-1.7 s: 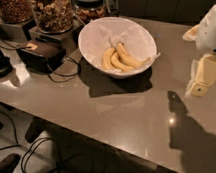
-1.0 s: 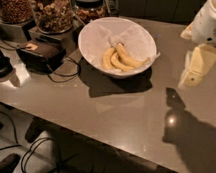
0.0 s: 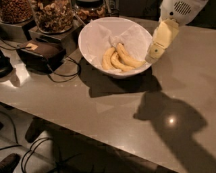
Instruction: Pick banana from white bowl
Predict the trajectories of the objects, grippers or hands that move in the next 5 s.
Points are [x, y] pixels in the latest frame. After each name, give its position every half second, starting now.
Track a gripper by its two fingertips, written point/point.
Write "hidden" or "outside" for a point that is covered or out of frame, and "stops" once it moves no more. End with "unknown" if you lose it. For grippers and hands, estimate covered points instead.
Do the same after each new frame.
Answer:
robot gripper: [150, 62]/[157, 36] [141, 59]/[149, 36] [138, 56]/[146, 35] [137, 54]/[145, 35] [135, 53]/[143, 35] [134, 52]/[142, 35] [133, 51]/[140, 35] [132, 52]/[139, 37] [130, 54]/[137, 39] [129, 55]/[136, 41] [129, 55]/[135, 42]

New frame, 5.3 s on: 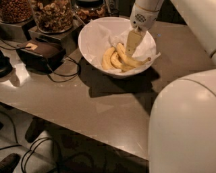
robot gripper: [129, 56]/[135, 43] [128, 57]/[134, 45] [127, 58]/[133, 46] [126, 58]/[132, 47] [125, 58]/[130, 48] [124, 58]/[129, 49] [125, 58]/[129, 50] [124, 58]/[128, 51] [124, 58]/[128, 52] [123, 59]/[126, 54] [124, 56]/[127, 51]

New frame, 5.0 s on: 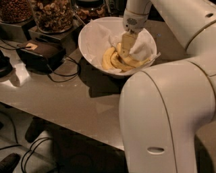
robot gripper: [124, 56]/[127, 51] [125, 56]/[128, 51] [128, 54]/[131, 51] [128, 52]/[131, 49] [126, 54]/[129, 51] [124, 57]/[126, 54] [120, 63]/[123, 60] [127, 70]/[129, 65] [134, 67]/[136, 62] [139, 67]/[141, 56] [139, 69]/[143, 46]

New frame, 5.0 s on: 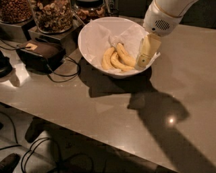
robot gripper: [139, 69]/[143, 46] [136, 62]/[144, 37] [134, 54]/[142, 34] [132, 57]/[141, 38] [131, 60]/[140, 44] [131, 60]/[140, 46] [130, 60]/[139, 48] [127, 62]/[136, 52] [125, 63]/[134, 54] stops

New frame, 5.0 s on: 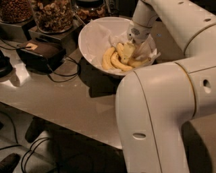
yellow banana: [130, 58] [130, 58] [129, 57] [130, 56] [132, 52] [131, 51] [132, 49] [135, 48] stops
robot gripper: [124, 64]/[133, 55] [124, 64]/[133, 56] [125, 63]/[132, 56] [125, 62]/[132, 55] [127, 57]/[133, 51] [126, 57]/[132, 50] [126, 54]/[133, 48] [129, 54]/[136, 47] [127, 53]/[134, 46] stops

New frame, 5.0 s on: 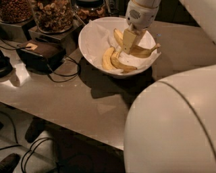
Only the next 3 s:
yellow banana: [133, 47] [139, 50] [143, 51] [142, 56] [140, 62] [136, 69] [133, 75]
robot gripper: [126, 53]/[133, 46] [131, 56]/[139, 48] [134, 57]/[143, 49] [132, 62]/[142, 54] [129, 68]/[139, 60] [125, 75]/[136, 65] [122, 81]/[132, 71]

